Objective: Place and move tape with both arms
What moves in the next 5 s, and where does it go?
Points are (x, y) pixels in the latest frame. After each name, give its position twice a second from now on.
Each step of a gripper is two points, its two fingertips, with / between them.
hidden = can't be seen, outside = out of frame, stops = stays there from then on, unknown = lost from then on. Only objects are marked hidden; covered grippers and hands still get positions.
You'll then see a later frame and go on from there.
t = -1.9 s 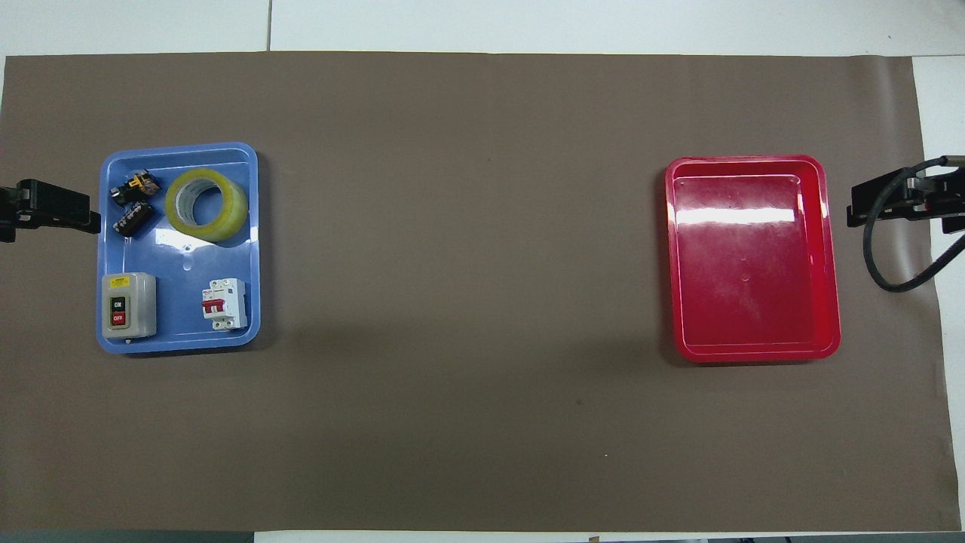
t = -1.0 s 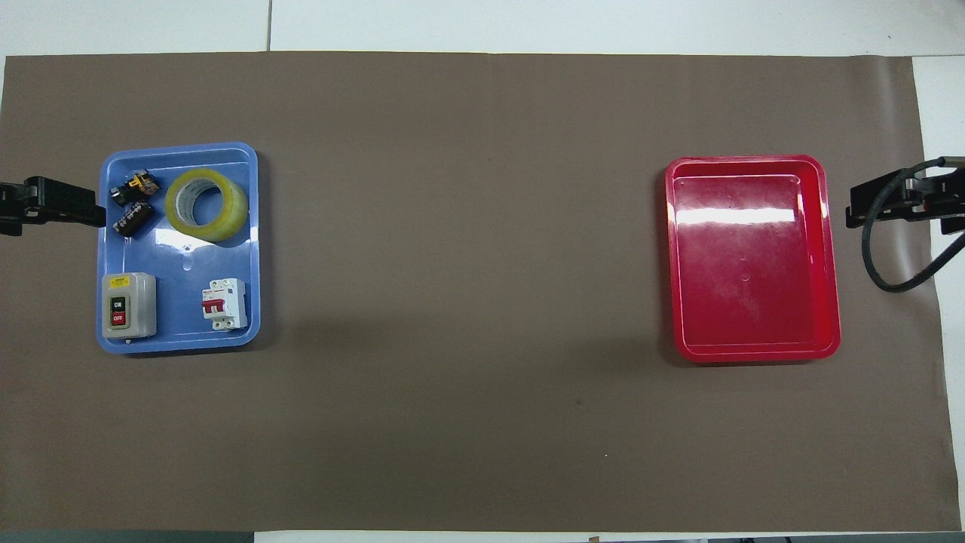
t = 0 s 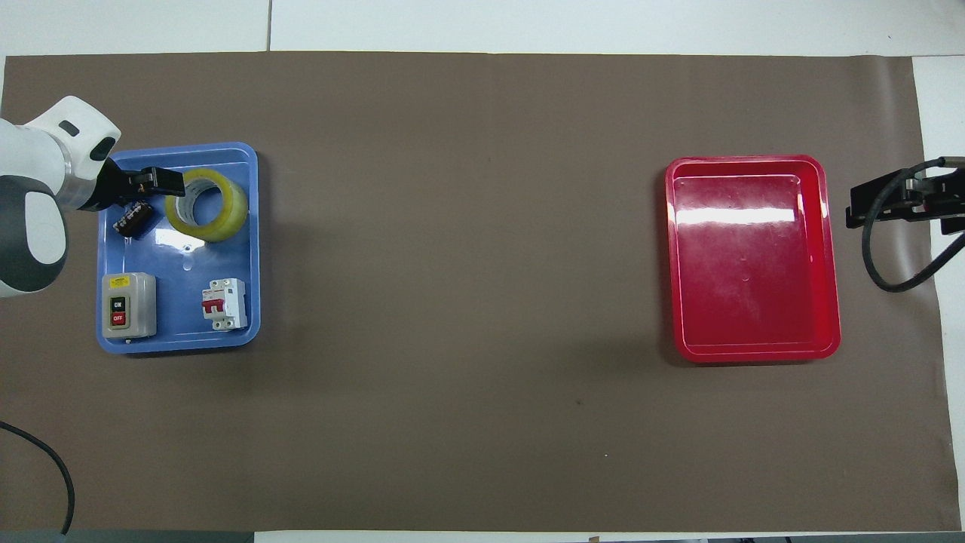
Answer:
yellow tape roll: (207, 205) (207, 205) (211, 204) (232, 197) (288, 202) (413, 235) (441, 251) (456, 264) stops
robot's left gripper: (174, 187)/(116, 194) (191, 190)/(137, 197) (195, 205)/(164, 209) (166, 198)/(153, 200) (275, 202)/(262, 204) (396, 241)/(384, 244) (421, 258)/(409, 260) (432, 264)/(421, 266) (423, 243)/(375, 252) (279, 215)/(214, 225) (148, 212)/(74, 222)
robot's right gripper: (944, 223)/(855, 217) (944, 223)/(855, 217) (944, 223)/(855, 217) (944, 223)/(855, 217) (944, 223)/(855, 217) (944, 223)/(855, 217) (944, 223)/(855, 217) (944, 223)/(855, 217) (944, 223)/(855, 217) (843, 216)/(759, 220) (609, 222)/(543, 227)

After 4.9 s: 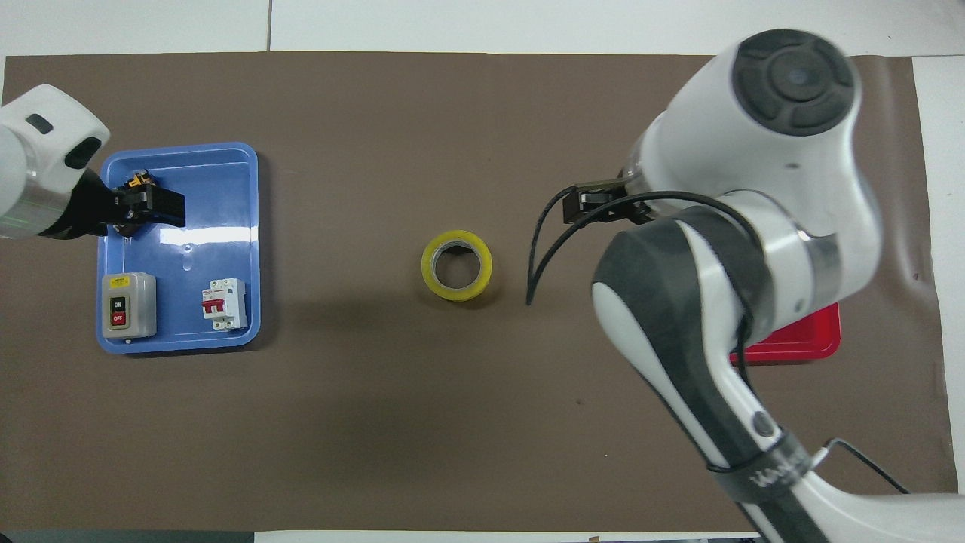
yellow tape roll: (457, 265) (457, 265) (457, 265) (457, 265) (457, 270) (570, 233) (683, 206) (737, 232) (752, 254) stops
robot's left gripper: (174, 215)/(101, 225) (89, 219)/(8, 230) (87, 243)/(7, 254) (86, 237)/(6, 244) stops
robot's right gripper: (642, 215)/(573, 219) (539, 237)/(481, 242) (512, 255)/(460, 263) (510, 258)/(464, 267) (489, 264)/(477, 267) (547, 220)/(533, 221) (719, 198)/(705, 201) (773, 224)/(761, 229) (779, 242)/(767, 247) (782, 244)/(762, 252) (821, 204)/(766, 224)

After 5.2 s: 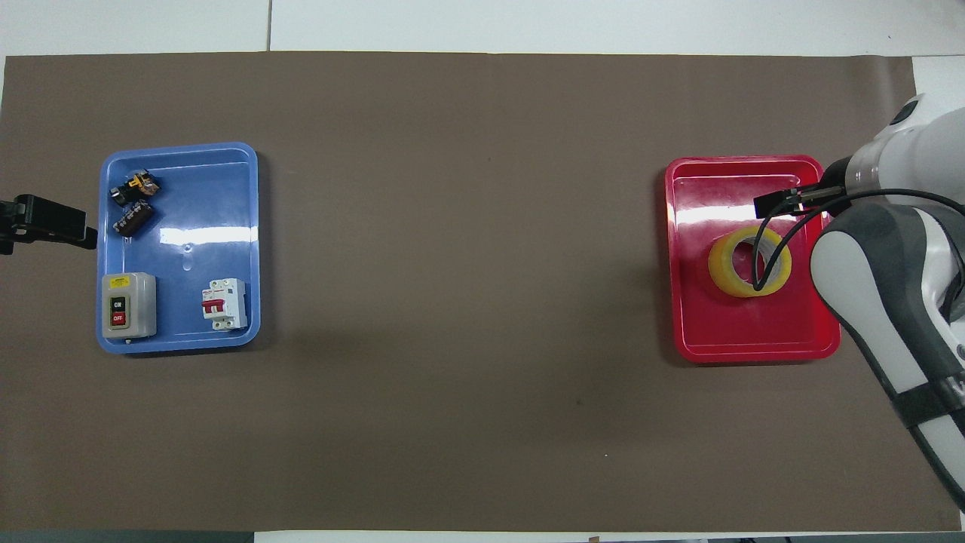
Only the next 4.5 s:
robot's right gripper: (823, 200)/(760, 209) (851, 217)/(777, 215) (962, 231)/(872, 218) (950, 239)/(862, 226) (946, 238)/(859, 226) (963, 238)/(871, 231) (957, 237)/(865, 231) stops

